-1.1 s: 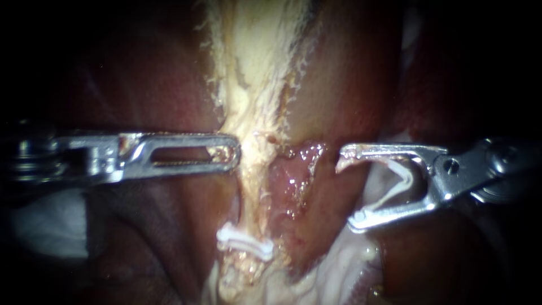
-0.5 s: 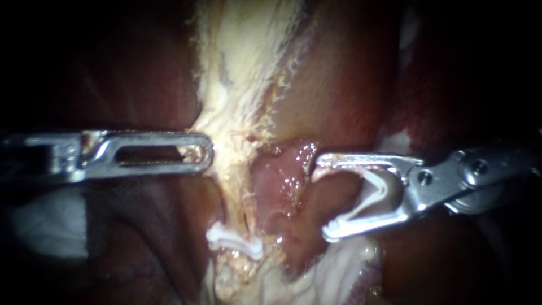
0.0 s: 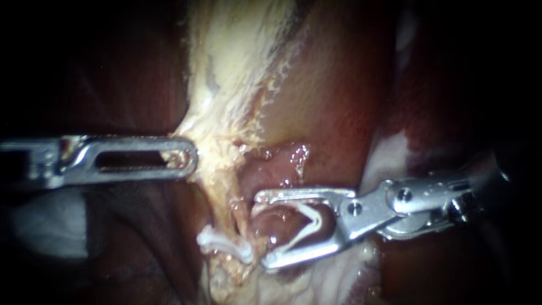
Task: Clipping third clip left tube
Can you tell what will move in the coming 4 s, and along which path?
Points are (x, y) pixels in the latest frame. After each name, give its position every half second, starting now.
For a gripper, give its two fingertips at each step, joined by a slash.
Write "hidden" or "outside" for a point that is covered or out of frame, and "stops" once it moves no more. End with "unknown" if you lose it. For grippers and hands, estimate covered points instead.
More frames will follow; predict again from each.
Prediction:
white polymer clip: (294, 227) (273, 225) (253, 224) (241, 230) (226, 234) (211, 238) (210, 231) (213, 222) (215, 216)
pair of closed white clips: (225, 244) (221, 244) (217, 246) (213, 250) (212, 250) (211, 250) (216, 250) (222, 250) (225, 250)
left gripper: (197, 158)/(194, 160) (196, 162)/(193, 165) (196, 166)/(193, 169) (197, 169)/(194, 171) (199, 167)/(195, 169) stops
right gripper: (253, 207)/(263, 264) (234, 204)/(242, 260) (219, 203)/(223, 258) (215, 208)/(209, 267) (193, 215)/(195, 271) (170, 222)/(181, 276) (170, 221)/(179, 262) (176, 219)/(180, 242) (179, 217)/(181, 230)

